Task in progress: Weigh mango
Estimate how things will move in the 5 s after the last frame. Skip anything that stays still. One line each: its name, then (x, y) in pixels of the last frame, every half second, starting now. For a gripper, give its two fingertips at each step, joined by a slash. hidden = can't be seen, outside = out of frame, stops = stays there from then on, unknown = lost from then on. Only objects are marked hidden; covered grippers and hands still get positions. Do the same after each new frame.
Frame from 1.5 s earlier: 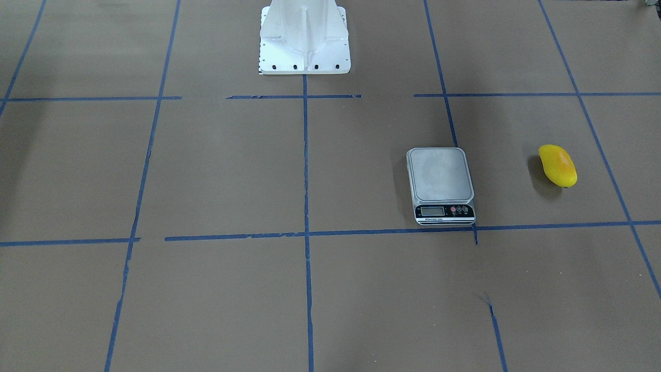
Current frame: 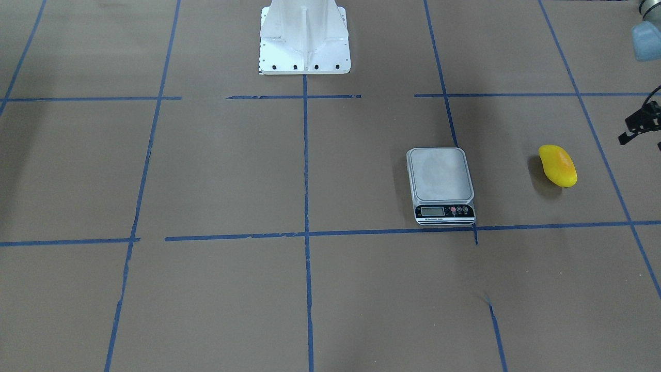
yellow mango: (558, 165) (558, 165) (553, 162) (548, 158) (543, 154) (481, 159) (439, 162) (440, 163) (445, 165) stops
black robot gripper: (659, 148)/(660, 143) (625, 154)/(634, 145) (595, 155)/(608, 146) (566, 156)/(582, 147) (536, 157)/(556, 149) (473, 162)/(493, 154) (431, 165)/(451, 158) (432, 166)/(453, 159) (436, 168)/(459, 161) outside outside

